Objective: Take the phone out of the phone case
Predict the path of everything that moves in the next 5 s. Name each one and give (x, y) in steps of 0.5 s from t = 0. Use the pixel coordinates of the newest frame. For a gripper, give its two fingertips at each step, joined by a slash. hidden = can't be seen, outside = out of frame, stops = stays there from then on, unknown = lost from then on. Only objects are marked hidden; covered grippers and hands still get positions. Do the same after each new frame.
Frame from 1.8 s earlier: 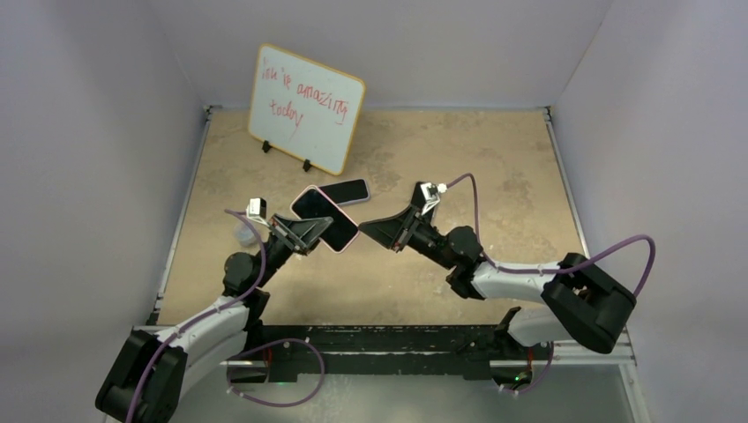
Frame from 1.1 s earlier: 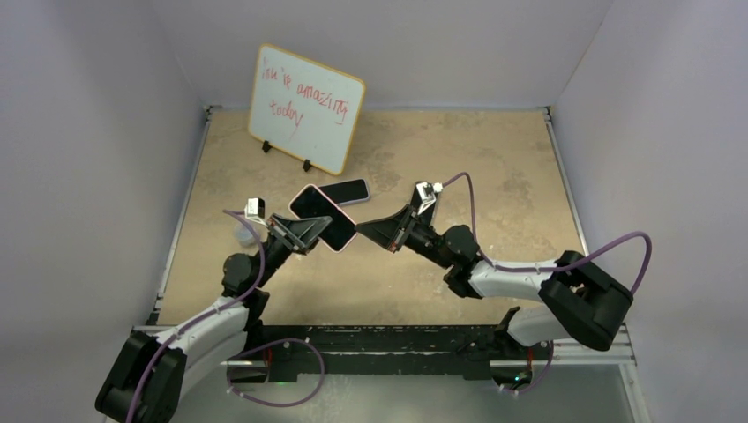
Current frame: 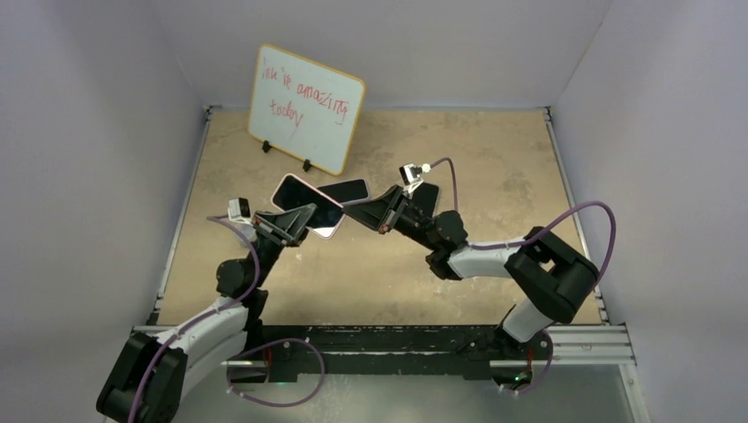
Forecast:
black phone in pink case: (309, 206) (305, 201) (301, 194) (304, 191) (315, 198) (332, 212) (341, 216) (346, 218) (351, 219) (360, 218) (370, 216)
robot's left gripper: (319, 206)/(318, 206) (315, 202)/(313, 202) (315, 194)/(313, 194) (316, 187)/(314, 187) (325, 198)/(325, 198) (340, 212)/(339, 212) (351, 220)/(350, 219) (354, 221)/(354, 221) (359, 222)/(359, 222) (364, 221)/(363, 222) (361, 230)/(358, 232)
robot's right gripper: (341, 210)/(341, 210) (335, 205)/(334, 205) (333, 197)/(332, 197) (334, 191)/(333, 191) (347, 207)/(346, 207) (348, 231)/(348, 231) (355, 231)/(356, 228) (355, 224)/(357, 220) (350, 207)/(353, 203) (347, 205)/(347, 204) (366, 201)/(366, 201)

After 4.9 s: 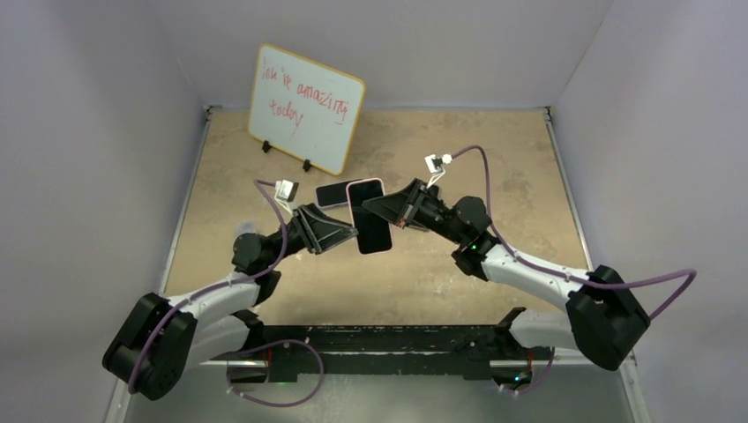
black phone in pink case: (369, 216) (378, 214) (385, 212) (387, 213) (387, 210) stops
robot's left gripper: (360, 228)/(357, 230) (365, 236)/(363, 238) (371, 245)/(370, 246) (372, 246)/(372, 247) (372, 246)/(371, 249) (375, 239)/(374, 245) (375, 232)/(375, 239) stops
robot's right gripper: (364, 201)/(365, 201) (376, 199)/(376, 199) (383, 194)/(383, 195) (386, 197)/(386, 197) (381, 195)/(380, 196) (386, 194)/(385, 194) (386, 197)/(386, 197) (388, 198)/(389, 199) (392, 195)/(392, 196) stops

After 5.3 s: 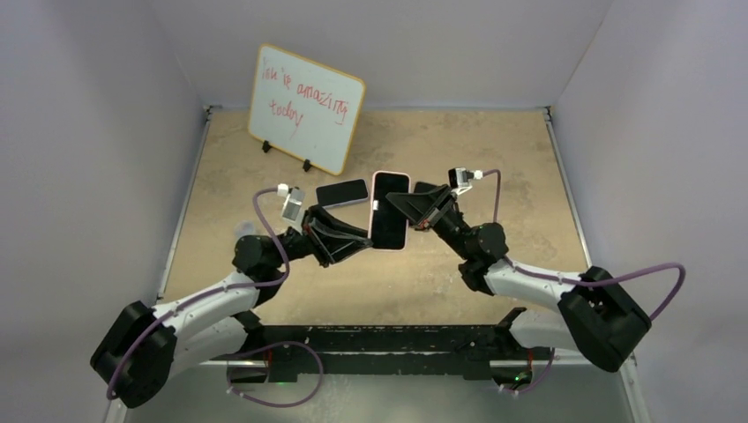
black phone in pink case: (389, 210) (390, 211) (391, 212) (392, 215) (392, 214) (392, 212) (392, 211) (391, 209) (393, 203) (400, 194) (400, 196)
robot's left gripper: (372, 236)/(372, 240) (372, 238)/(372, 243) (376, 221)/(378, 231) (372, 236)/(374, 246) (373, 241)/(373, 249) (376, 241)/(376, 248) (377, 243)/(376, 247) (378, 239)/(377, 243) (383, 232)/(383, 237) (386, 218)/(387, 223) (383, 230)/(385, 237)
robot's right gripper: (387, 194)/(386, 194) (382, 196)/(380, 196) (392, 188)/(391, 189) (388, 199)/(388, 199) (388, 196)/(388, 197) (388, 194)/(389, 195) (388, 195)/(388, 195) (387, 192)/(387, 193) (386, 186)/(384, 187) (393, 175)/(391, 176) (397, 184)/(397, 185)

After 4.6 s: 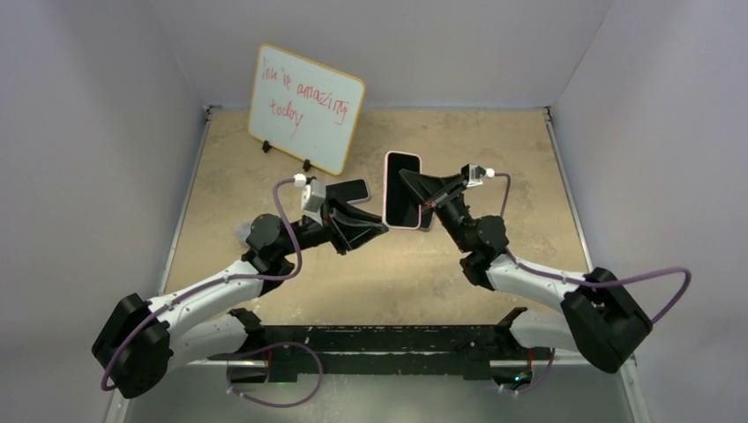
black phone in pink case: (402, 190) (399, 198) (396, 205) (391, 207) (390, 203) (392, 193) (389, 190) (383, 203) (381, 219) stops
robot's left gripper: (387, 218)/(388, 223) (383, 231)/(385, 239) (384, 233)/(385, 240) (383, 233)/(383, 239) (378, 237)/(379, 245) (384, 220)/(386, 229) (385, 208)/(387, 216) (374, 221)/(382, 239) (358, 203)/(364, 215) (348, 206)/(355, 215) (349, 205)/(353, 216)
robot's right gripper: (396, 174)/(395, 175) (396, 186)/(396, 186) (393, 187)/(393, 188) (386, 189)/(386, 190) (378, 192)/(377, 193) (384, 178)/(383, 179) (385, 166)/(383, 167) (373, 187)/(372, 187) (370, 203)/(370, 204) stops

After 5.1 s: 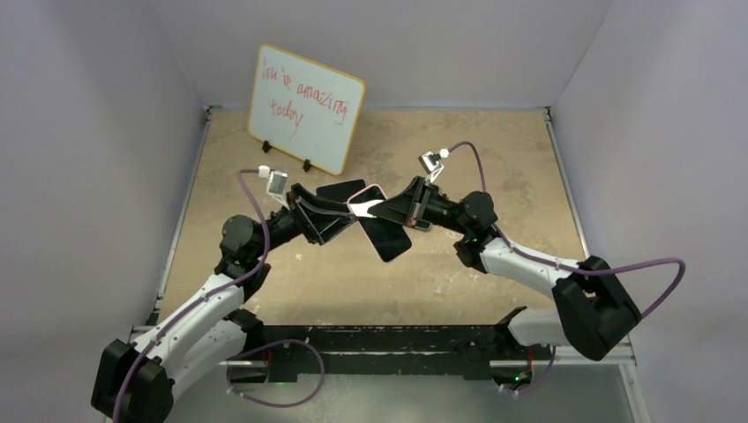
black phone in pink case: (380, 223) (376, 223) (373, 223) (365, 221) (358, 218) (356, 215) (354, 213) (349, 208) stops
robot's left gripper: (351, 206)/(355, 215) (360, 210)/(361, 213) (358, 209)/(358, 211) (343, 209)/(343, 209) (336, 205)/(335, 205) (335, 205)/(335, 204) (332, 201)/(332, 201) (331, 195)/(331, 194) (331, 182)/(330, 181) (328, 182)/(326, 181) (327, 188)/(327, 188)
robot's right gripper: (368, 208)/(368, 208) (364, 210)/(364, 210) (363, 208)/(362, 208) (382, 208)/(384, 205) (395, 218)/(399, 215) (385, 218)/(386, 217) (387, 225)/(386, 223) (379, 225)/(379, 224) (370, 220)/(370, 220) (369, 222)/(368, 221) (364, 218)/(364, 215)

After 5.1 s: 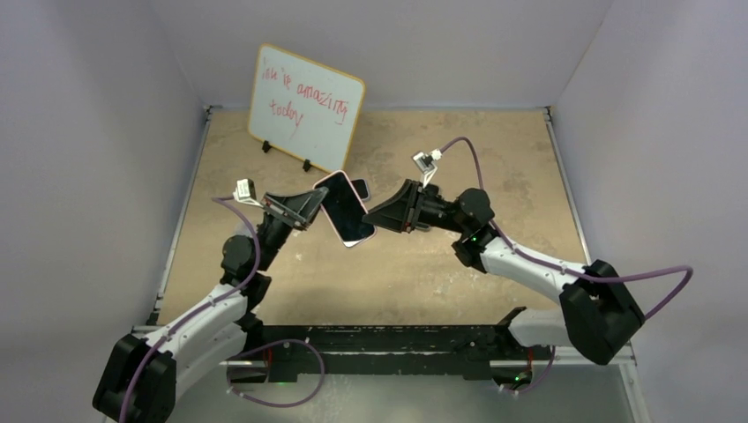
black phone in pink case: (345, 209) (342, 212) (342, 214) (343, 215) (338, 213) (337, 209) (337, 206) (337, 202) (338, 194) (339, 191) (342, 199)
robot's left gripper: (328, 190)/(327, 189) (326, 190)/(326, 189) (339, 203)/(339, 202) (341, 207)/(340, 207) (334, 205)/(333, 204) (333, 199)/(333, 198) (334, 195)/(333, 194) (333, 194)/(332, 193) (339, 185)/(338, 184) (343, 182)/(341, 181) (350, 186)/(348, 185)
robot's right gripper: (362, 217)/(362, 215) (354, 216)/(354, 216) (356, 217)/(356, 217) (363, 214)/(363, 211) (374, 209)/(375, 206) (367, 217)/(370, 214) (367, 216)/(368, 214) (365, 216)/(365, 215) (365, 210)/(365, 210) (357, 214)/(357, 214) (353, 231)/(353, 230)

